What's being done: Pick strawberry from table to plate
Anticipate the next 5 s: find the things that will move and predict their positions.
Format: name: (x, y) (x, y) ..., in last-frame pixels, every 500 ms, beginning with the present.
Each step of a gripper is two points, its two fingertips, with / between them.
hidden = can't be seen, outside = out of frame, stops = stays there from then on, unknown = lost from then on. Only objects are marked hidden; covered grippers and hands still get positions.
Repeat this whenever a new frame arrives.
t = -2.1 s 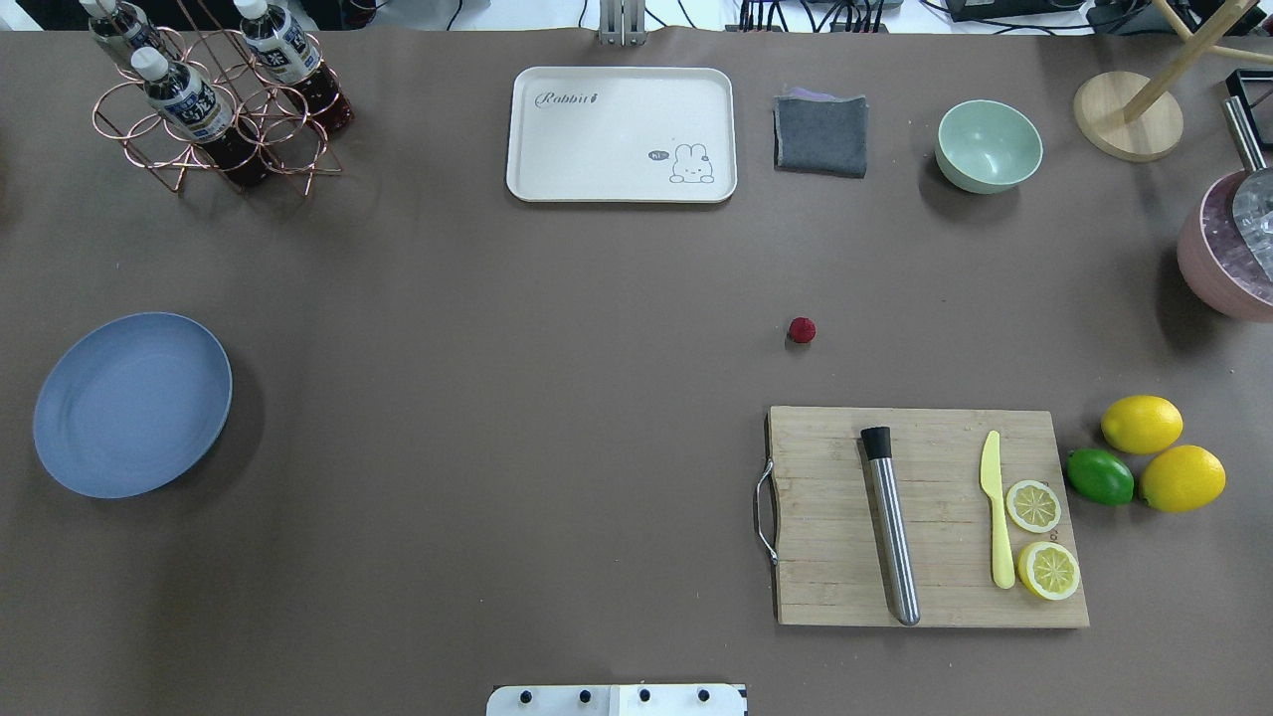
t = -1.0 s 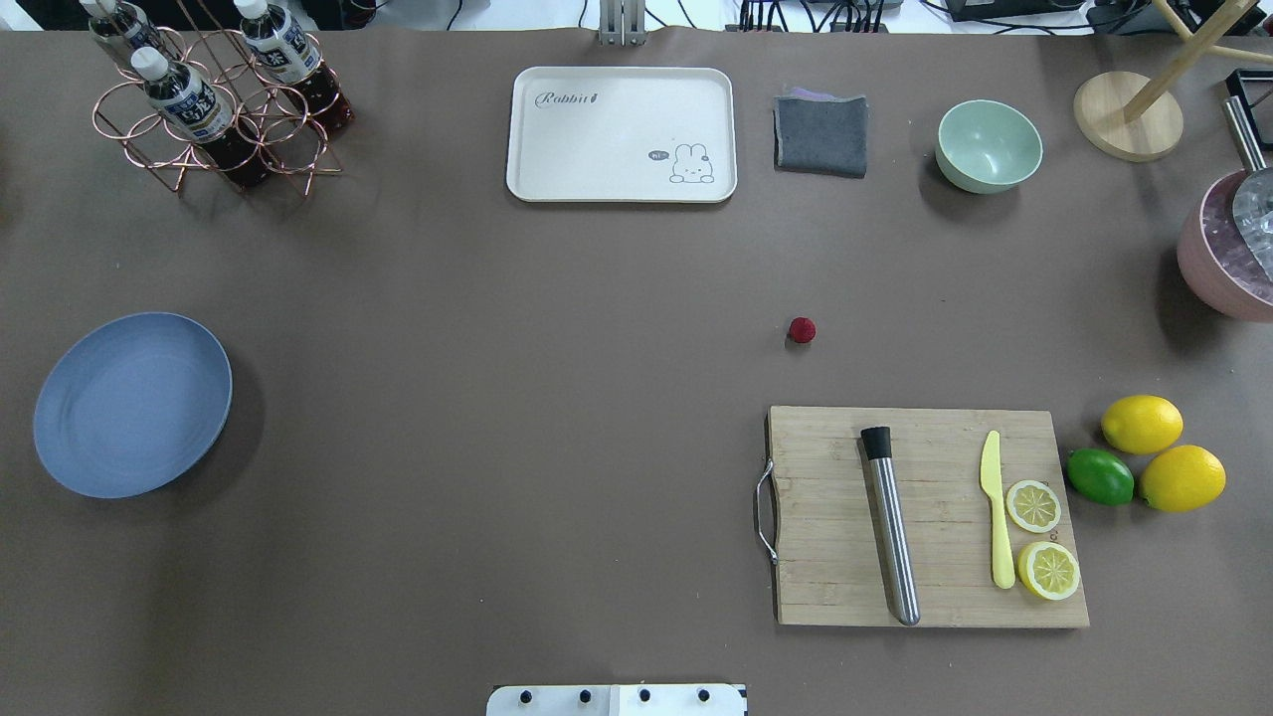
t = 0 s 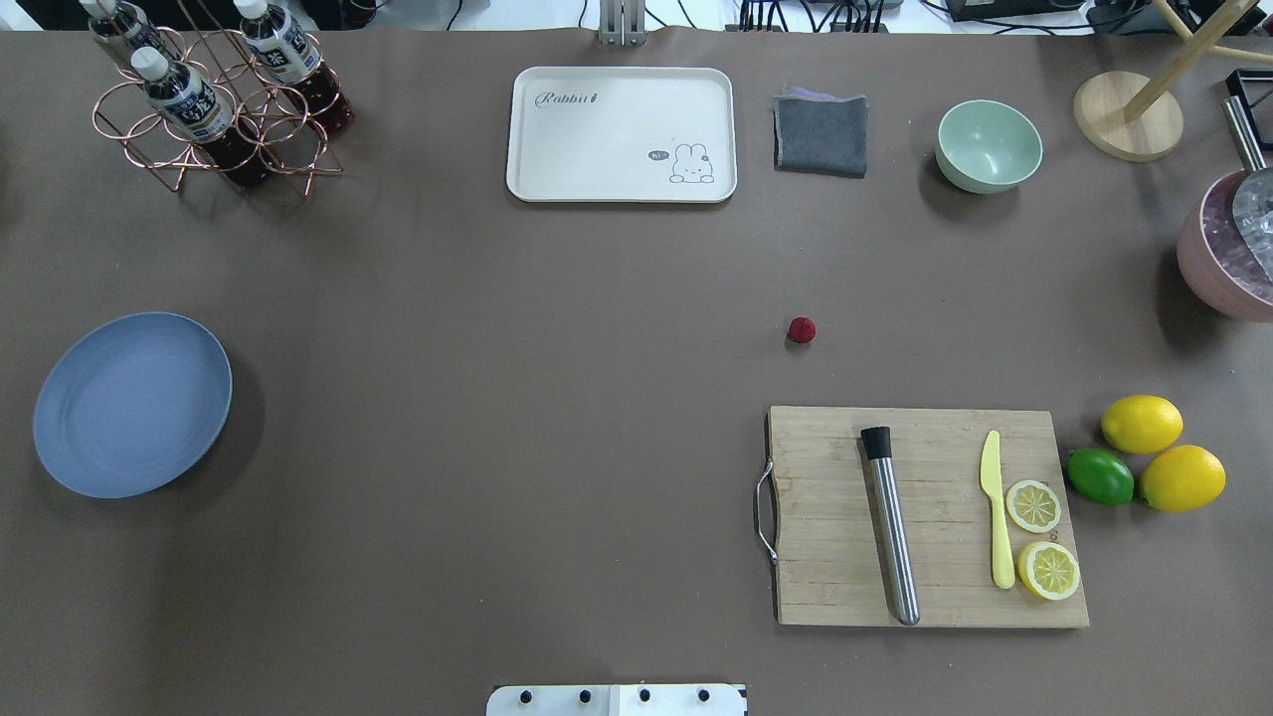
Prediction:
blue plate: (133, 404) (133, 404) (133, 404) (133, 404) (133, 404) (135, 405) (144, 412) (187, 374) (316, 292) (476, 289) (564, 346)
robot's left gripper: outside outside outside outside outside/(57, 355) (30, 389)/(81, 395) (65, 396)/(73, 397) (106, 367)/(108, 367) (201, 268)/(203, 268) (407, 292)/(410, 291) (509, 366)/(511, 365)
robot's right gripper: outside outside outside outside outside (1237, 239)/outside (1193, 246)/(1262, 260) (1160, 235)/(1228, 246) (1064, 228)/(1133, 238) (925, 252)/(996, 266) (825, 294)/(897, 306)

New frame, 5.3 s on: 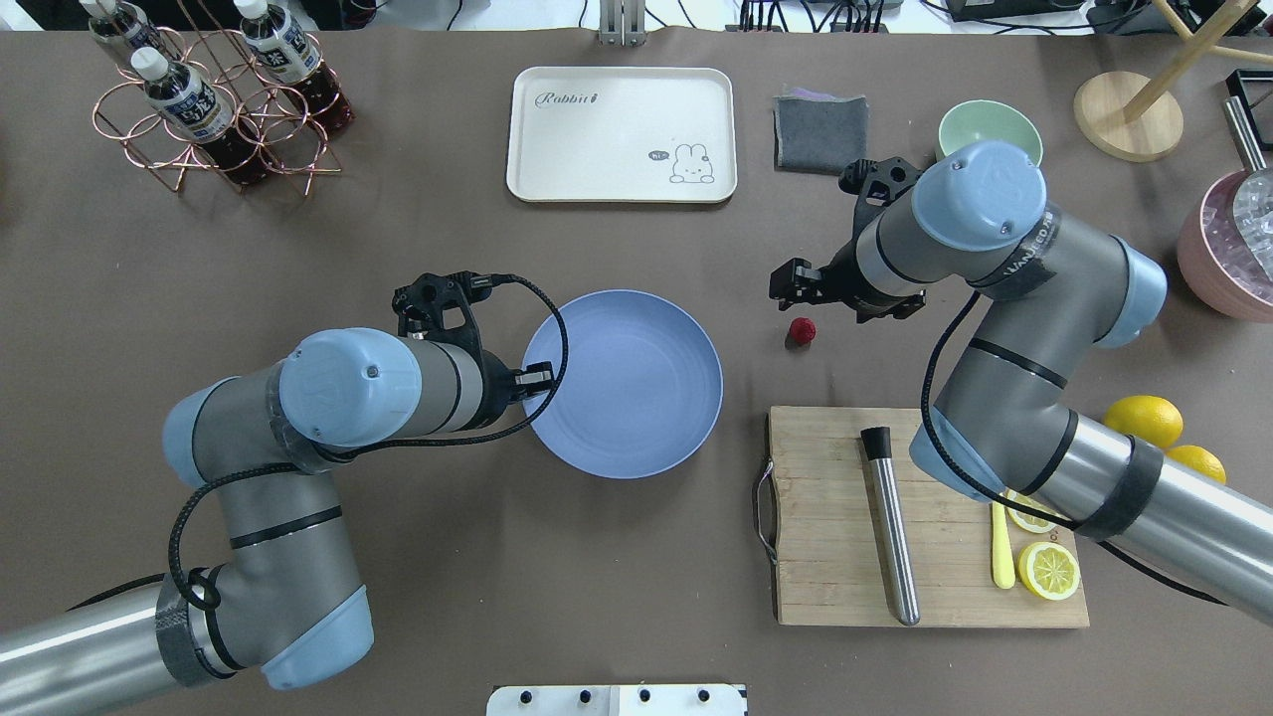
red strawberry: (802, 330) (802, 330) (802, 330) (802, 330) (801, 324) (770, 301) (694, 312) hidden hidden hidden (583, 374)
robot's left gripper: (528, 388)/(531, 388) (527, 391)/(529, 390) (524, 394)/(533, 391) (500, 393)/(563, 378) (484, 365)/(552, 348) (417, 303)/(488, 291) (301, 269)/(372, 265) (157, 276)/(226, 281) (117, 285)/(187, 290) (113, 285)/(184, 290) (87, 274)/(157, 279)
robot's right gripper: (785, 303)/(857, 314) (766, 303)/(836, 314) (767, 311)/(835, 320) (773, 325)/(832, 333) (790, 321)/(814, 325) (761, 287)/(787, 291) (671, 316)/(698, 319) (597, 366)/(624, 367) (586, 369)/(610, 370) (564, 375)/(631, 377) (659, 294)/(742, 298)

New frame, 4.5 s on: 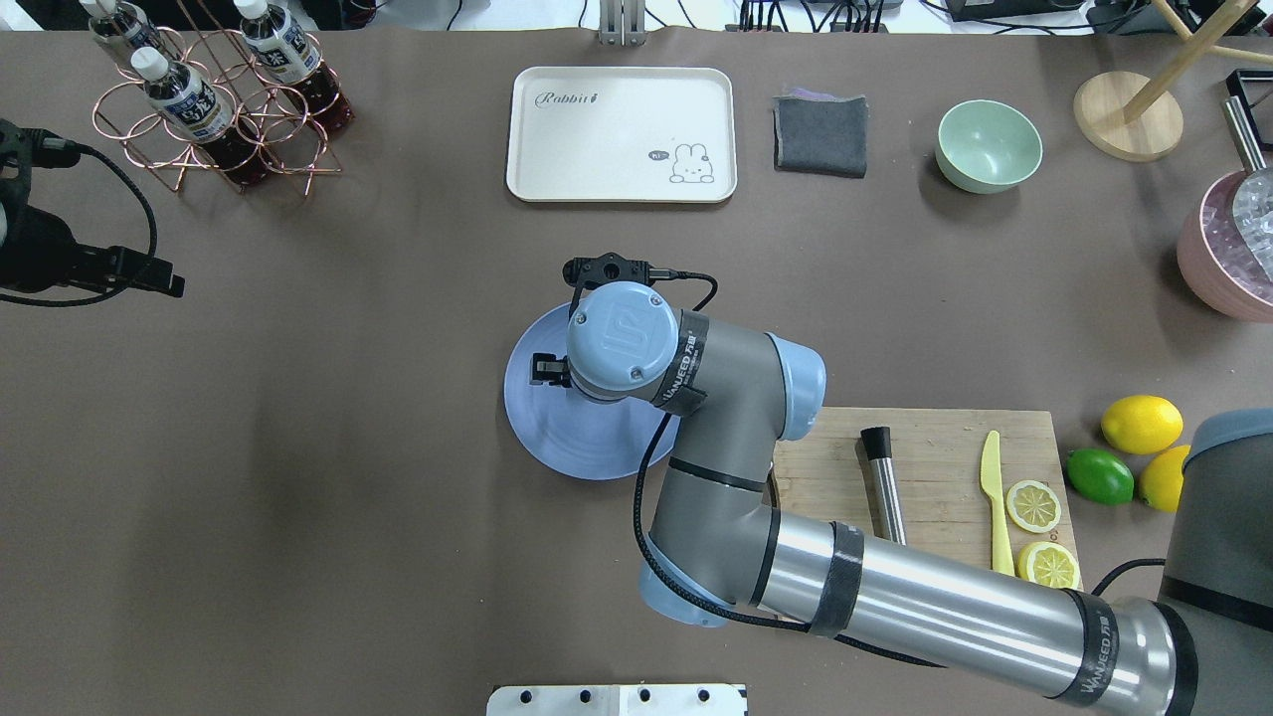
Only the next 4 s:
robot's left gripper: (113, 285)/(184, 290) (89, 275)/(160, 279) outside outside outside outside outside outside outside
robot's right gripper: (564, 376)/(630, 378) (654, 296)/(737, 300) (1027, 239)/(1119, 219) outside outside stops

